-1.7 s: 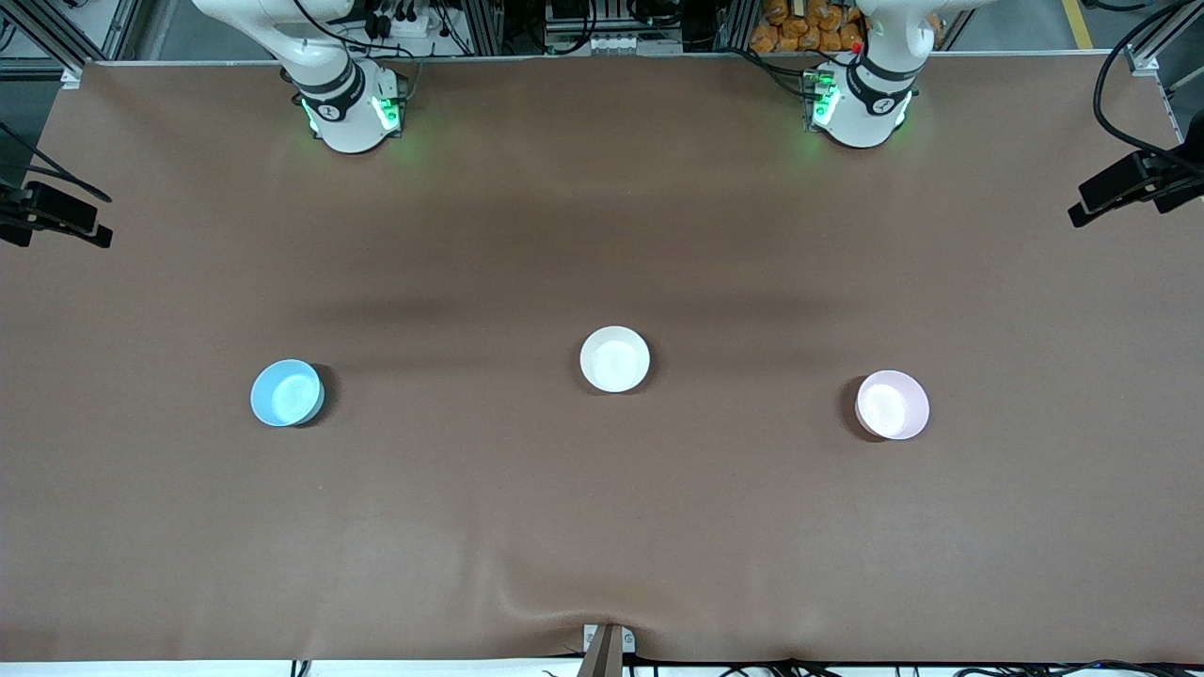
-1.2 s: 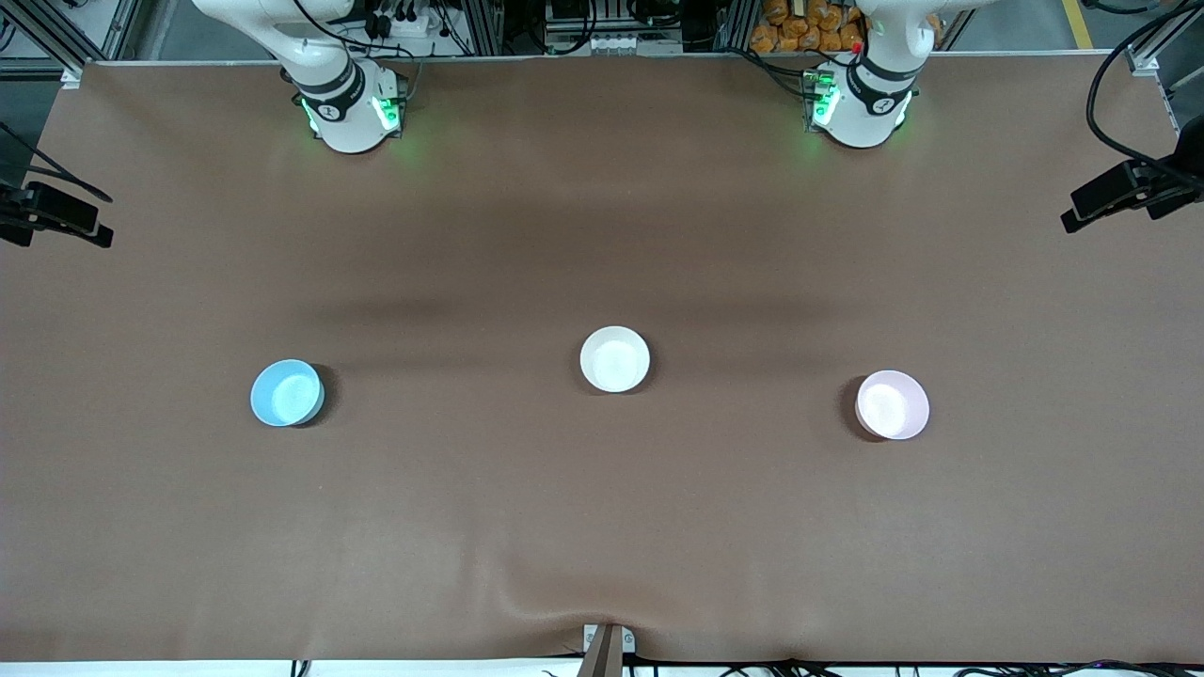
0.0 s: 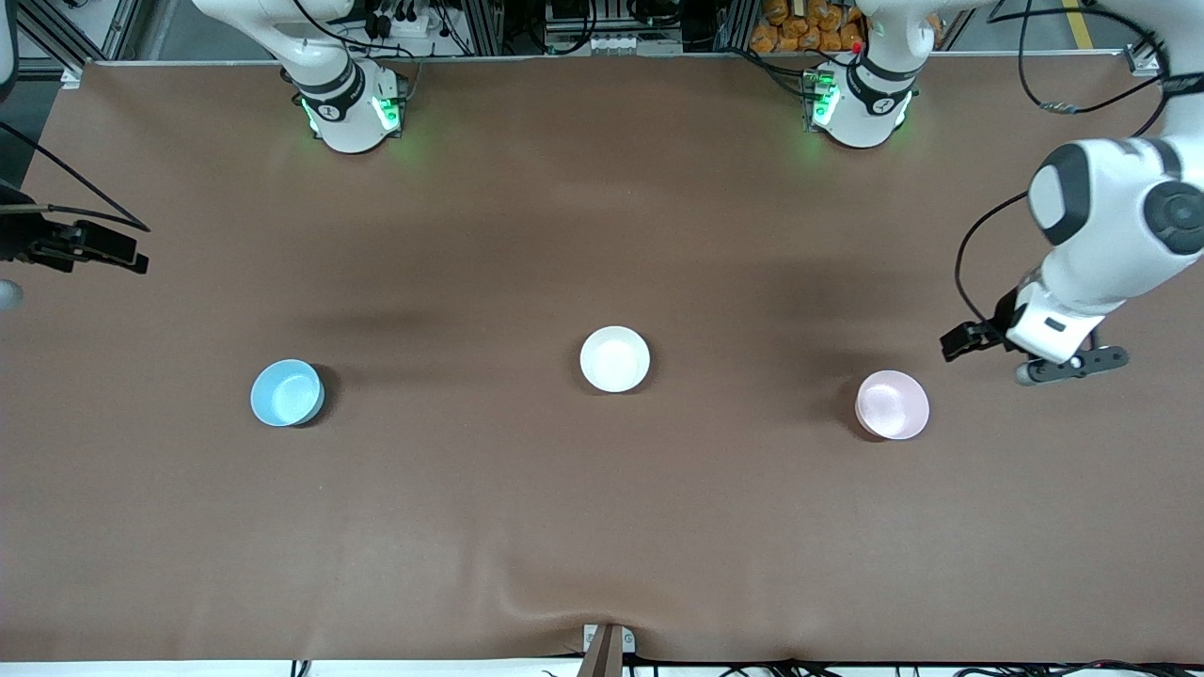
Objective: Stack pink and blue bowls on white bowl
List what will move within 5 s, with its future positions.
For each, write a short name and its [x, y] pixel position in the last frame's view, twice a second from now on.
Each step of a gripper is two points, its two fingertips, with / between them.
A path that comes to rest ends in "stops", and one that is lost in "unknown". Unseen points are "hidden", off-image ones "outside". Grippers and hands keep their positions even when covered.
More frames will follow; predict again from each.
pink bowl: [892, 404] [892, 404] [892, 404] [889, 402] [857, 390] [786, 367] [730, 364] [674, 361] [617, 357] stops
robot's left gripper: [949, 358]/[1004, 347] [913, 389]/[961, 380] [907, 395]/[937, 389] [918, 397]/[919, 397] [906, 390]/[907, 390] [819, 365]/[820, 365] [693, 345]/[694, 344] [667, 338]/[669, 338] [650, 349]/[652, 349] stops
robot's right gripper: [76, 265]/[144, 267] [110, 295]/[173, 297] [149, 339]/[207, 342] [182, 364]/[236, 367] [209, 369]/[259, 373] [216, 374]/[263, 381] [230, 379]/[274, 387] [250, 383]/[269, 387] [259, 385]/[260, 385] [245, 381]/[246, 382] [244, 380]/[245, 380]

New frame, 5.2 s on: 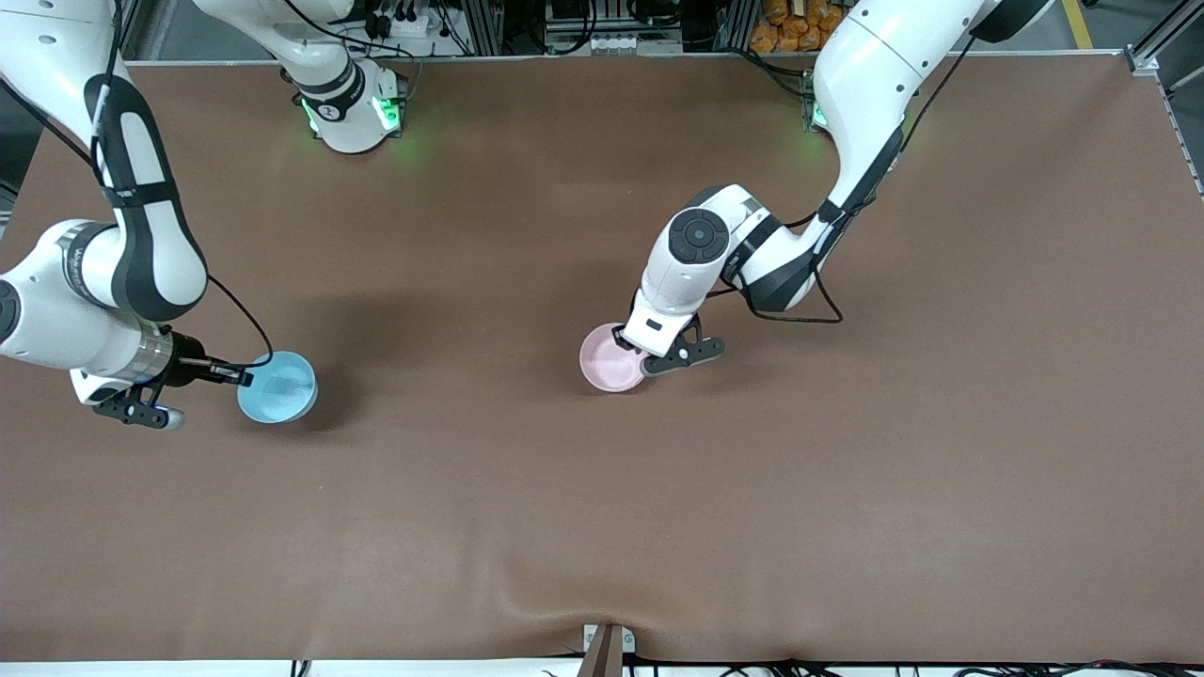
blue bowl: [277, 387] [302, 390] [353, 392] [416, 384] [508, 363] [591, 358] [615, 351] stops
robot's left gripper: [636, 349]/[648, 345] [674, 368]/[723, 348] [847, 333]/[914, 308] [975, 327]/[1046, 306] [1043, 291]/[1120, 276] [1044, 267]/[1123, 252] [1040, 261]/[1118, 246] stops
robot's right gripper: [246, 379]/[247, 380] [272, 380]/[273, 381] [324, 381]/[325, 381] [379, 372]/[380, 373] [483, 344]/[484, 345] [565, 338]/[565, 339] [593, 327]/[594, 328] [593, 328]/[594, 329] [590, 330]/[591, 331] [579, 324]/[603, 343] [518, 331]/[559, 359]

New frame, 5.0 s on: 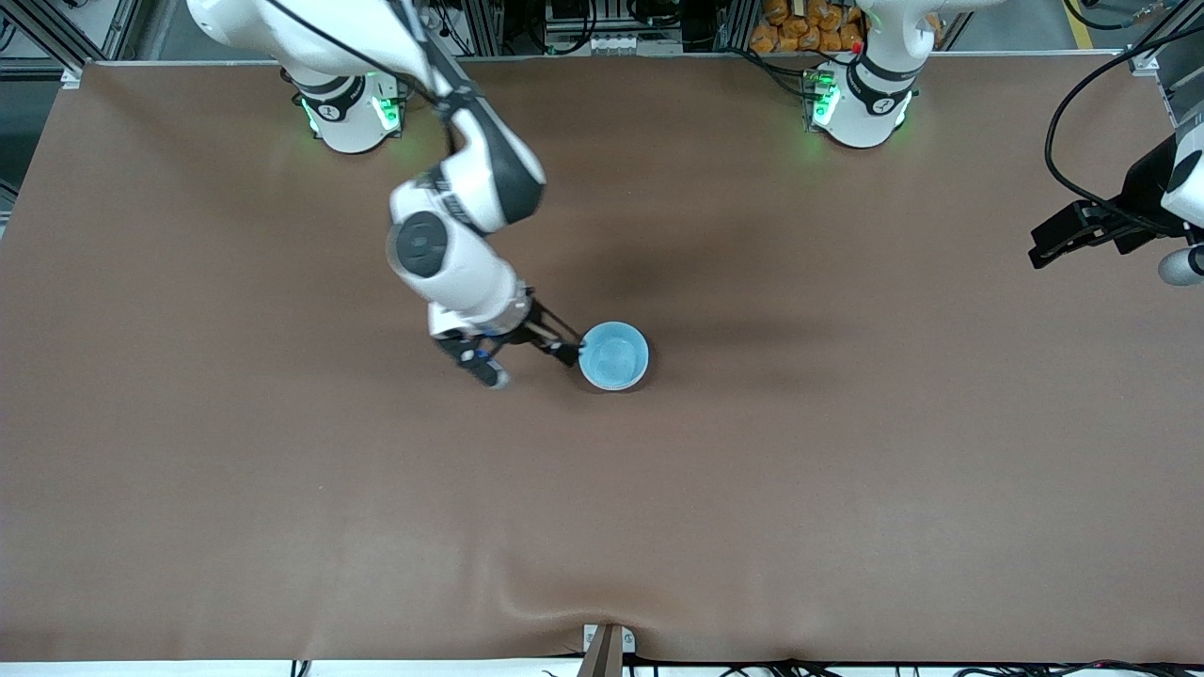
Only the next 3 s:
robot's left gripper: [1037, 262]/[1115, 247] [1018, 260]/[1096, 248] [1010, 259]/[1089, 248] [1001, 255]/[1081, 247] [994, 252]/[1072, 246] [997, 243]/[1076, 237] [998, 237]/[1079, 231]
robot's right gripper: [528, 331]/[569, 359] [401, 327]/[448, 346] [270, 341]/[310, 357] [177, 327]/[221, 338] [113, 297]/[180, 297] [66, 263]/[140, 260] [66, 257]/[141, 256]

